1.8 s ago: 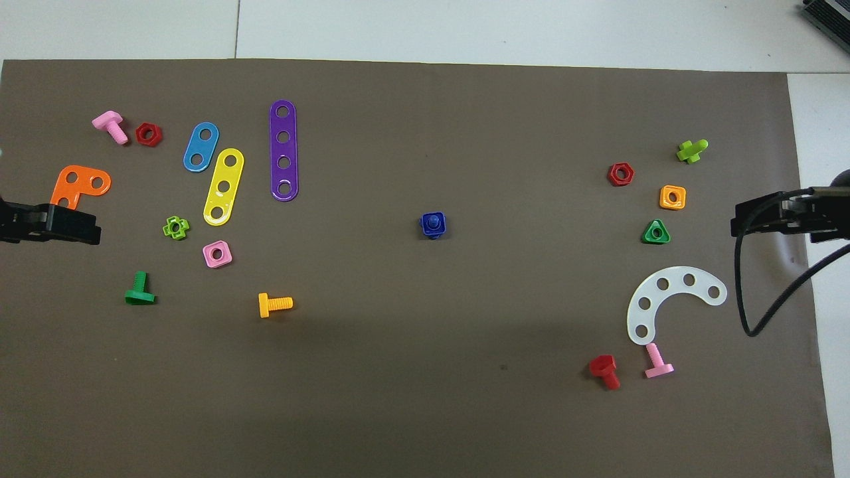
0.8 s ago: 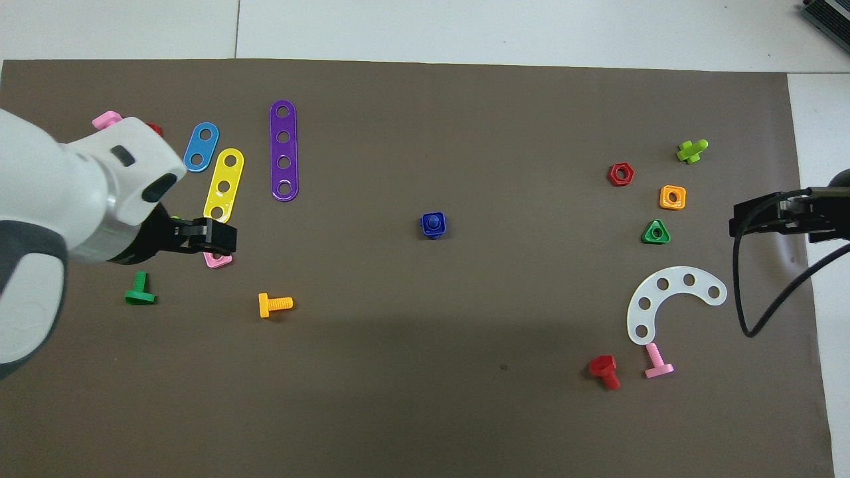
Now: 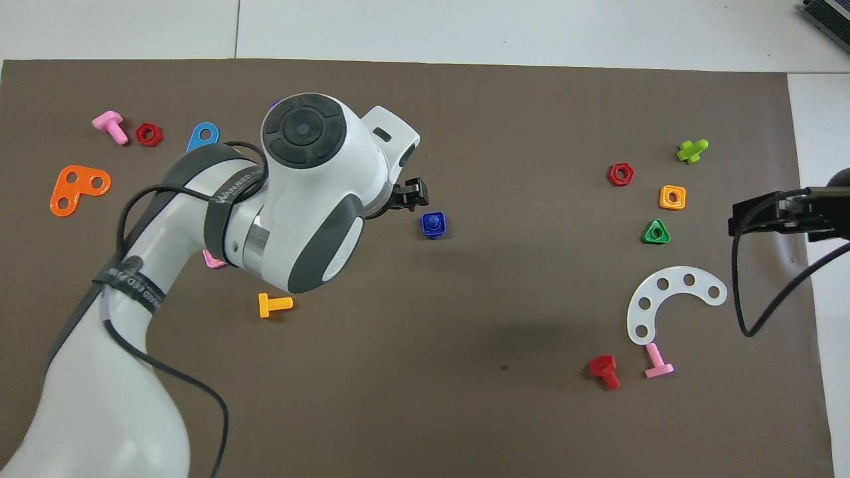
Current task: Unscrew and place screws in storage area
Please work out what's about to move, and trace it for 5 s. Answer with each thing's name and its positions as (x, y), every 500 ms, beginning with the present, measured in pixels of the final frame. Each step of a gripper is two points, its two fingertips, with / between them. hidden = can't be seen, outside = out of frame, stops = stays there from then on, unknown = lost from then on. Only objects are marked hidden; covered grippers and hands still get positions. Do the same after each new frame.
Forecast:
blue square nut: (433, 224) (433, 224) (433, 224) hidden hidden hidden hidden hidden hidden (401, 183) (314, 189)
robot's left gripper: (408, 199)/(357, 206) (450, 194)/(405, 199) (450, 210)/(408, 213) (454, 217)/(414, 218) (450, 219)/(414, 219) (447, 221)/(414, 222) (445, 222)/(417, 222) (443, 222)/(420, 222) (443, 215)/(420, 216) (423, 189)/(398, 193) (324, 182)/(300, 183)

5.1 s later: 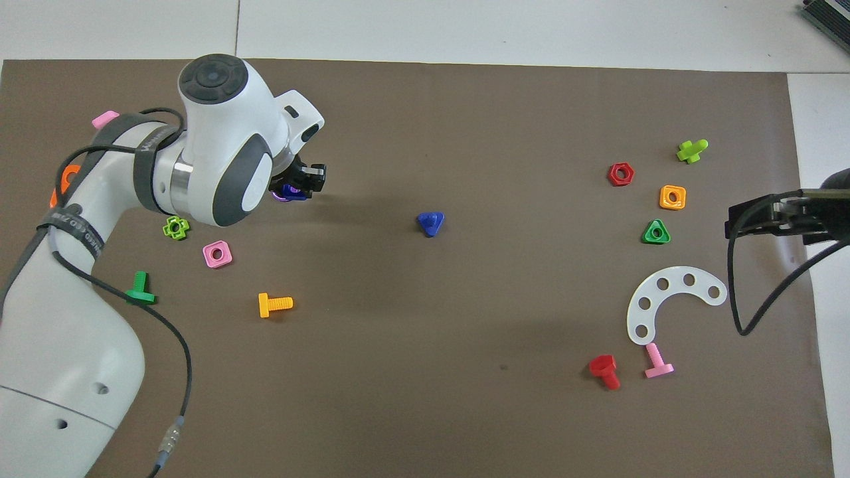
blue square nut: (292, 190) (264, 231) stops
robot's left gripper: (305, 188)/(281, 188) (270, 228)/(246, 225) (250, 192)/(199, 187) (163, 182)/(100, 181) (124, 178)/(51, 176) (126, 180)/(53, 178) (121, 181)/(48, 181) (122, 183)/(50, 182) (119, 184)/(47, 184) (114, 180)/(42, 181) (111, 180)/(39, 181)
robot's right gripper: (807, 234)/(732, 229) (807, 232)/(732, 227) (806, 233)/(731, 227) (806, 233)/(731, 228) (806, 233)/(731, 228) (806, 233)/(731, 228) (806, 233)/(731, 228) (805, 233)/(731, 228) (806, 233)/(732, 228) (810, 233)/(735, 228) (751, 205)/(682, 204)

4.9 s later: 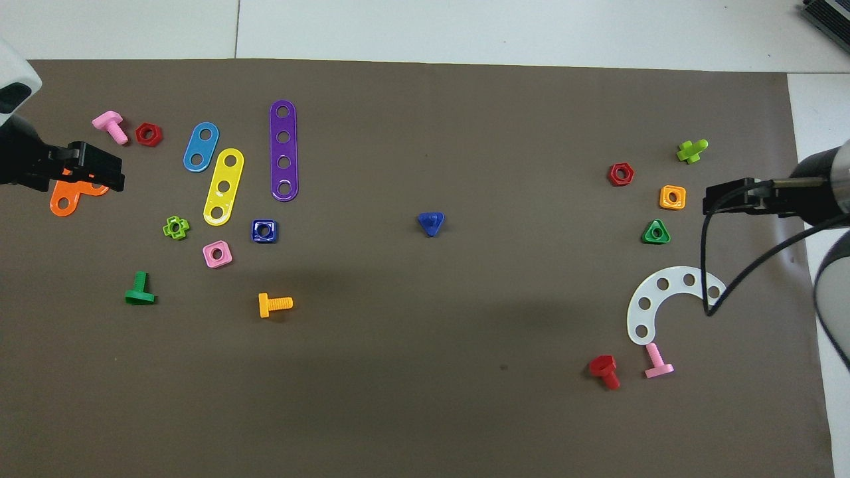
blue triangular-head screw: (430, 224) (430, 224) (430, 224) (430, 224) (430, 224) (430, 224) (434, 221) (538, 195) (609, 214) (619, 228) (617, 229)
robot's right gripper: (783, 208)/(711, 206) (590, 203)/(528, 199) (462, 197)/(412, 190) (454, 201)/(412, 197) (447, 213)/(421, 210) (441, 215)/(424, 213) (439, 211)/(430, 210) (538, 169)/(527, 168) (637, 203)/(627, 203) (628, 222)/(619, 223) (677, 189)/(630, 187)

